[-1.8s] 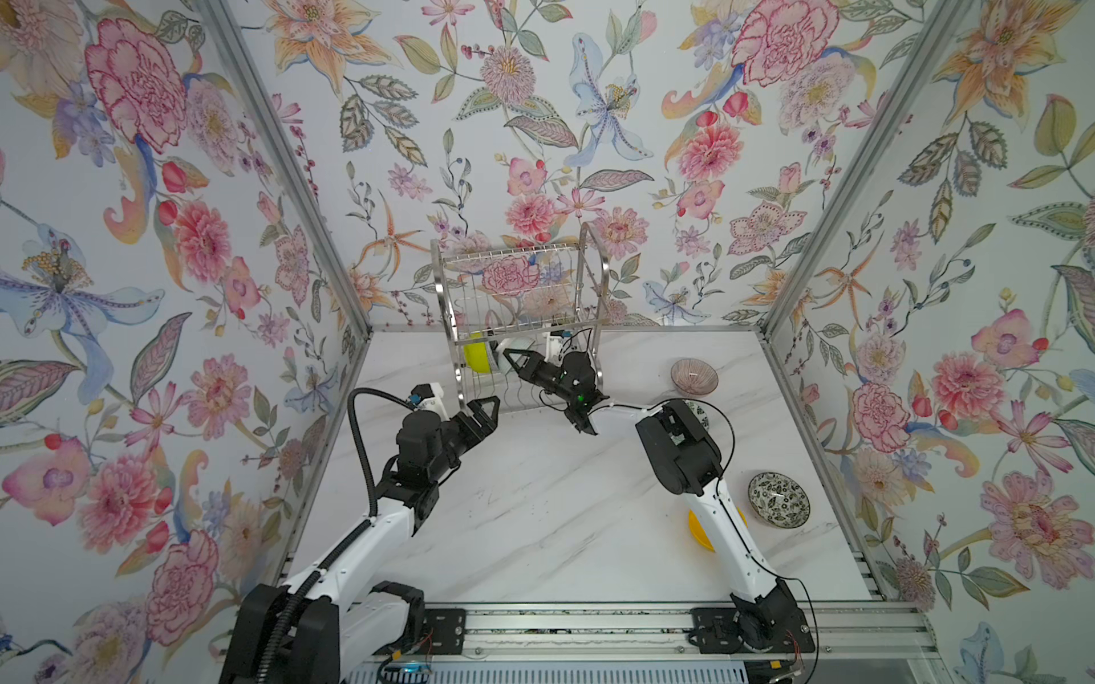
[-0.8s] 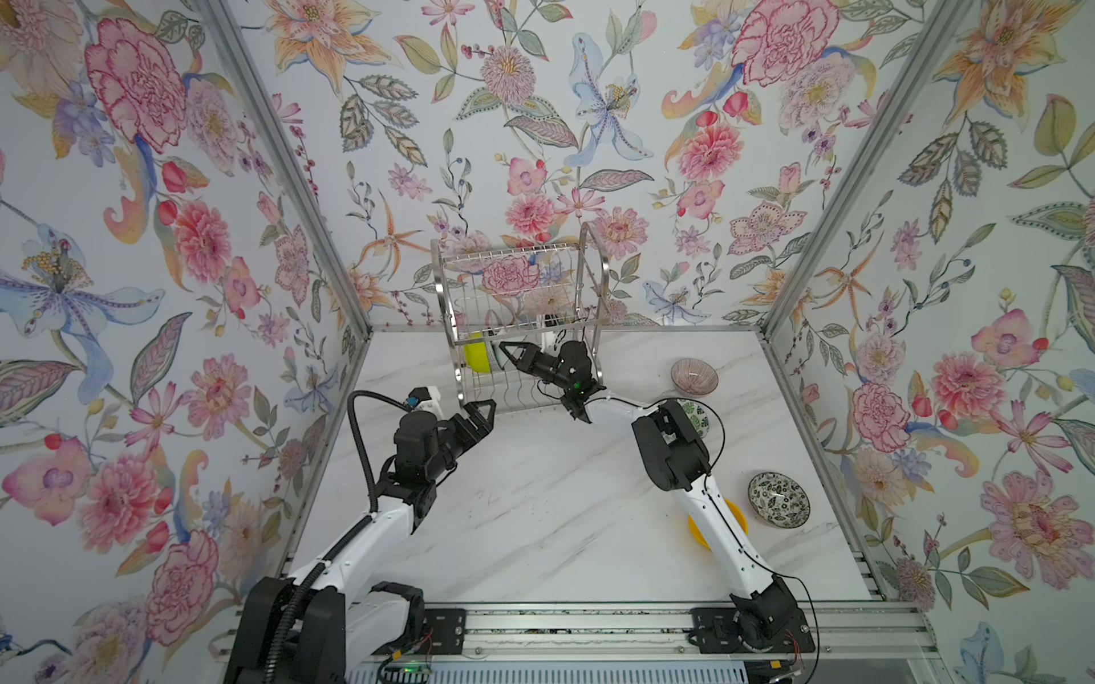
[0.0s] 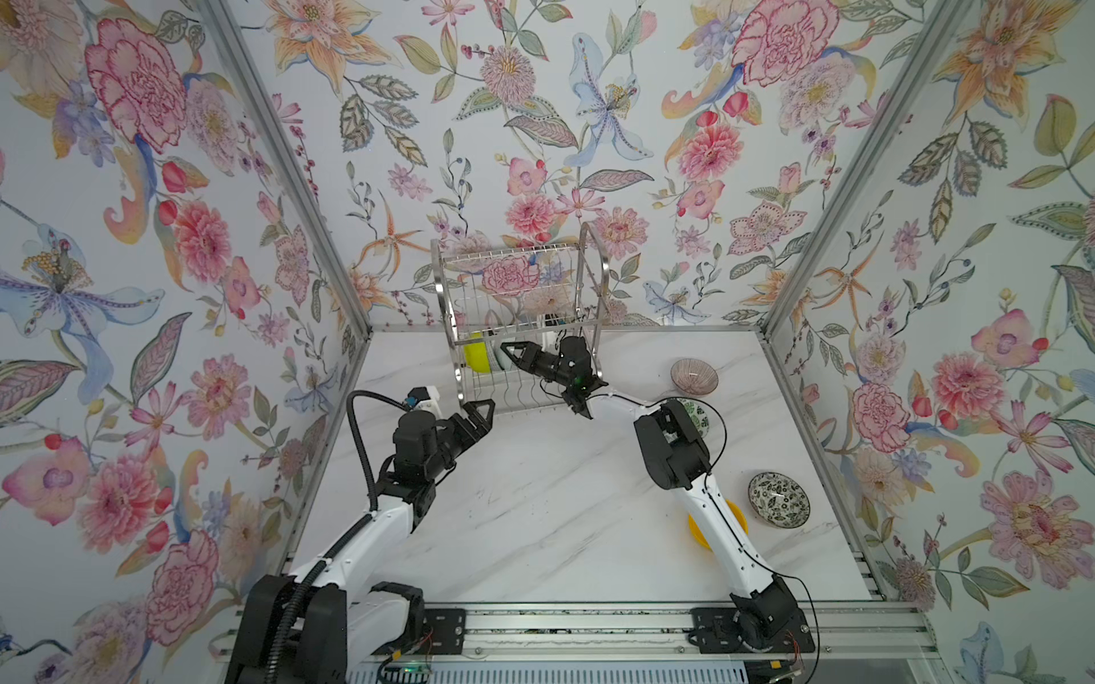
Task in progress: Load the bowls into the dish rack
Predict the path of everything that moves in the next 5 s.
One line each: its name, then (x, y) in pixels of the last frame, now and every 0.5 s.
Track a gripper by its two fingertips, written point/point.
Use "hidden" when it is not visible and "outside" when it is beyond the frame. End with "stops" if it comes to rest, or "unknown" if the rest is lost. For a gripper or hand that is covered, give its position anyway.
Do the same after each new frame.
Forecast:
robot's left gripper: (468, 423)/(492, 403) (468, 425)/(492, 405) (467, 425)/(491, 405) (469, 430)/(492, 409) (467, 431)/(490, 412) (470, 441)/(493, 422) (497, 435)/(522, 420) (566, 425)/(599, 415) (589, 411)/(622, 401) (595, 420)/(628, 409) (584, 424)/(620, 414)
robot's right gripper: (502, 345)/(506, 347) (502, 347)/(508, 350) (511, 350)/(521, 355) (505, 357)/(523, 363) (512, 365)/(532, 369) (521, 380)/(549, 386) (604, 394)/(642, 409) (698, 408)/(730, 434) (692, 422)/(710, 438) (689, 429)/(700, 438) (689, 436)/(691, 437)

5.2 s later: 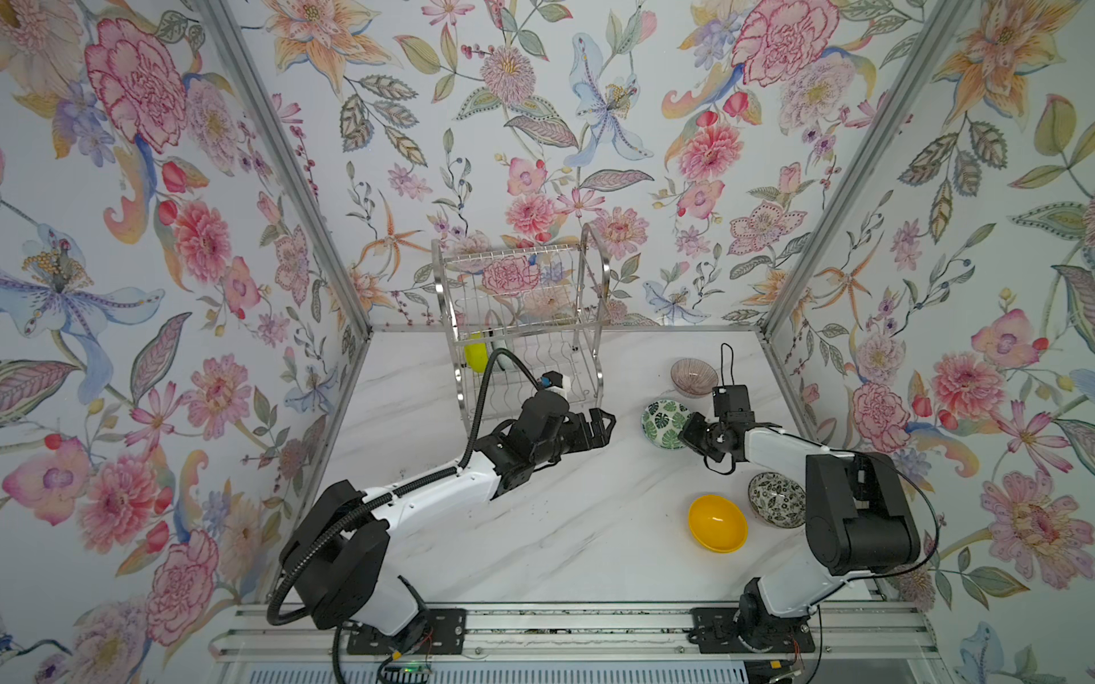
green leaf-patterned bowl: (667, 422) (632, 432) (599, 432) (568, 426) (537, 419) (527, 418) (526, 412) (543, 402) (560, 396) (567, 394) (572, 394)
robot's left gripper: (577, 427)/(614, 419) (544, 451)/(581, 443) (532, 456)/(564, 447) (518, 441)/(536, 433) (521, 430)/(528, 427) (516, 428)/(519, 426) (494, 417)/(498, 415) (514, 399)/(517, 398) (534, 395)/(539, 395) (544, 390)/(548, 390) (549, 392)/(553, 393)
robot's right gripper: (683, 436)/(684, 437) (656, 443)/(658, 443) (604, 447)/(606, 447) (569, 421)/(570, 420) (557, 416)/(558, 416) (544, 411)/(556, 411) (562, 388)/(592, 400) (614, 356)/(621, 392) (601, 354)/(590, 394) (589, 357)/(580, 381) (584, 360)/(577, 376)

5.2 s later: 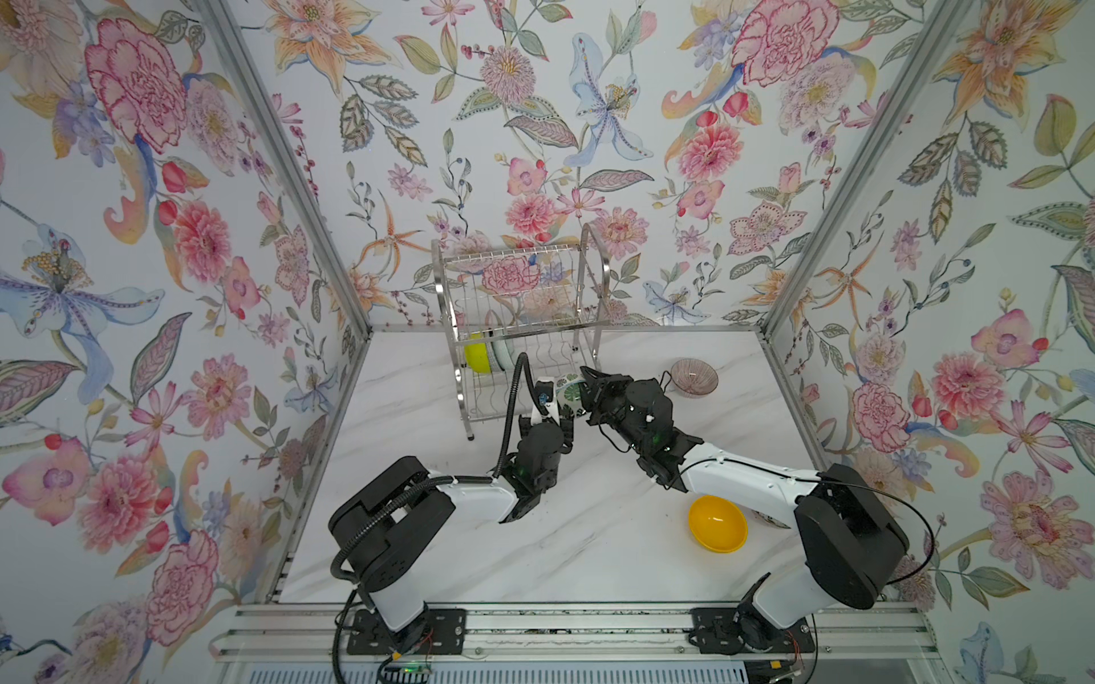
green leaf-patterned bowl: (573, 395) (589, 393) (595, 392) (591, 391) (576, 389) (561, 387) (546, 383) (539, 369) (533, 358) (529, 353) (526, 350)
robot's left gripper: (550, 392)/(555, 392) (573, 393)/(577, 393) (572, 390)/(586, 392) (553, 385)/(593, 389) (526, 387)/(571, 387) (504, 409)/(539, 398) (486, 419)/(516, 403) (477, 420)/(506, 402) stops
robot's right gripper: (583, 367)/(579, 376) (605, 378)/(604, 380) (609, 377)/(608, 379) (608, 370)/(608, 372) (607, 365)/(607, 366) (563, 372)/(564, 372) (534, 381)/(535, 381) (523, 370)/(524, 370) (525, 355)/(526, 355) (522, 344)/(523, 344) (518, 339)/(518, 339)

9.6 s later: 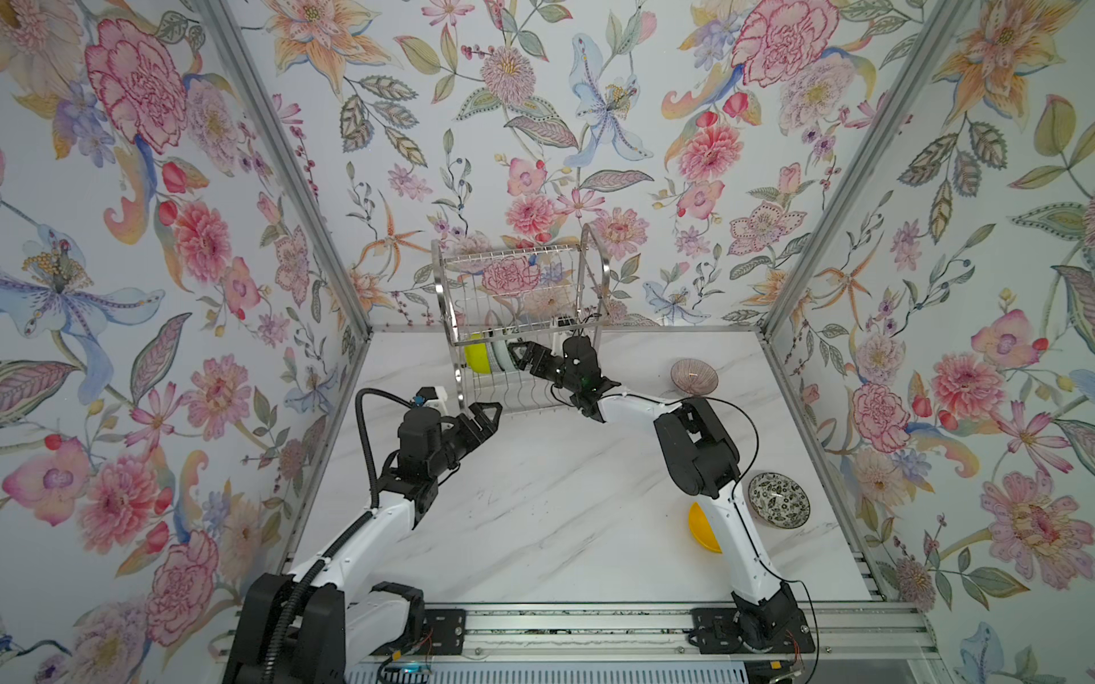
yellow bowl: (717, 523) (717, 523) (717, 523) (717, 523) (717, 523) (717, 523) (715, 520) (708, 506) (658, 463) (635, 448) (625, 443)
robot's left gripper: (475, 427)/(500, 406) (471, 438)/(497, 417) (469, 454)/(497, 432) (458, 461)/(487, 440) (488, 458)/(518, 444) (575, 444)/(612, 445) (591, 449)/(626, 451) (594, 441)/(629, 441) (557, 429)/(591, 424) (545, 427)/(579, 419) (534, 429)/(570, 420)
robot's right gripper: (509, 346)/(532, 354) (511, 348)/(537, 357) (510, 370)/(538, 377) (516, 400)/(549, 400) (580, 407)/(620, 412) (672, 449)/(712, 471) (682, 499)/(705, 513) (688, 492)/(693, 495) (633, 455)/(636, 456) (602, 443)/(608, 445) (590, 445)/(603, 447)

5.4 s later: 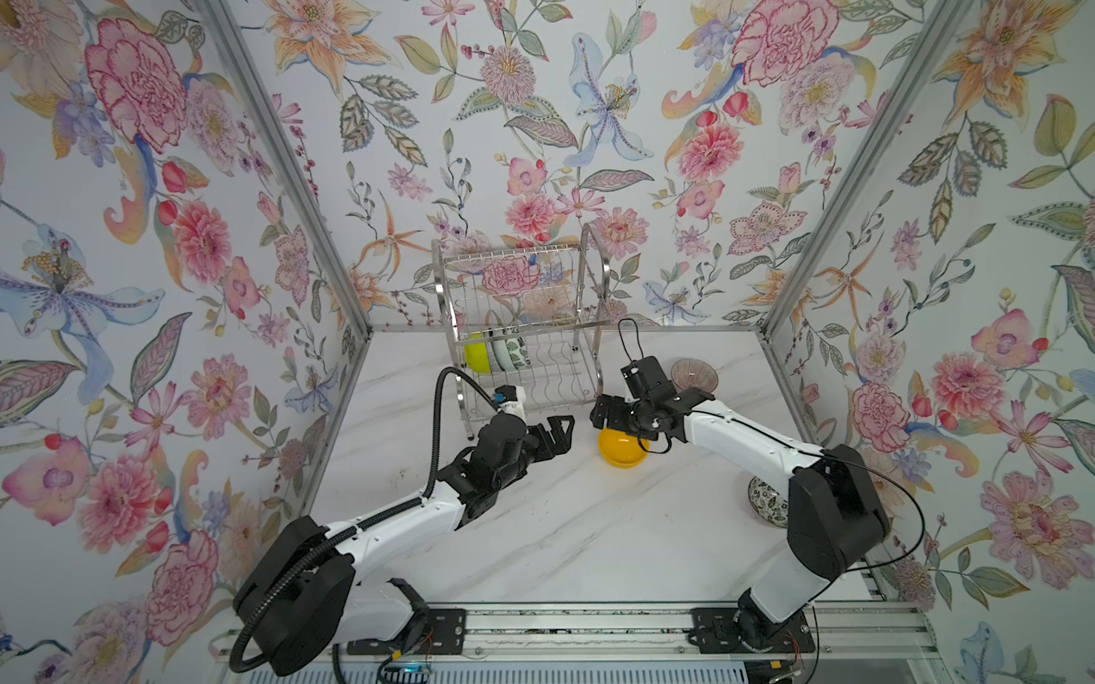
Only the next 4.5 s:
yellow bowl: (623, 445) (624, 445) (624, 445) (618, 433) (609, 424) (596, 413) (580, 394) (585, 390) stops
robot's left gripper: (537, 428)/(572, 419) (575, 430)/(611, 423) (578, 437)/(614, 431) (582, 442)/(612, 438) (589, 428)/(598, 427) (577, 415)/(582, 414) (551, 388)/(556, 387) (559, 386)/(564, 386) stops
robot's right gripper: (592, 416)/(629, 425) (631, 435)/(664, 448) (637, 448)/(649, 452) (641, 441)/(643, 441) (627, 422)/(629, 422) (606, 408)/(632, 413) (653, 367)/(671, 397) (644, 355)/(635, 388) (615, 356)/(604, 380) (596, 357)/(590, 369)

